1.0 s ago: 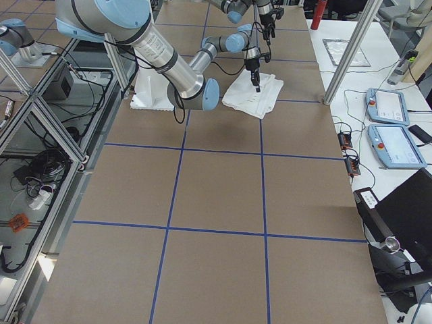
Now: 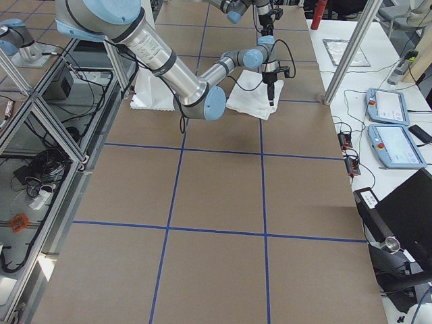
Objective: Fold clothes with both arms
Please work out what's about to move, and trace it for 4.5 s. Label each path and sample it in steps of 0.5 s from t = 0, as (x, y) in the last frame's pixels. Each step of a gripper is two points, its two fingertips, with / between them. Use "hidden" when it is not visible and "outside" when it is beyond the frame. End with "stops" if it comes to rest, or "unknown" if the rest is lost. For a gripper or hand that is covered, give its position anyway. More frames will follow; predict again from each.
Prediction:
robot's left gripper: (271, 39)/(267, 46) (264, 29)/(259, 36) (260, 6)/(255, 13) outside/(245, 3) outside outside outside outside outside outside
robot's right gripper: (273, 100)/(272, 106) (279, 106)/(283, 116) (275, 142)/(285, 156) (246, 200)/(254, 221) (225, 219)/(229, 242) (228, 216)/(231, 240) (225, 217)/(228, 242) (224, 219)/(226, 244) stops

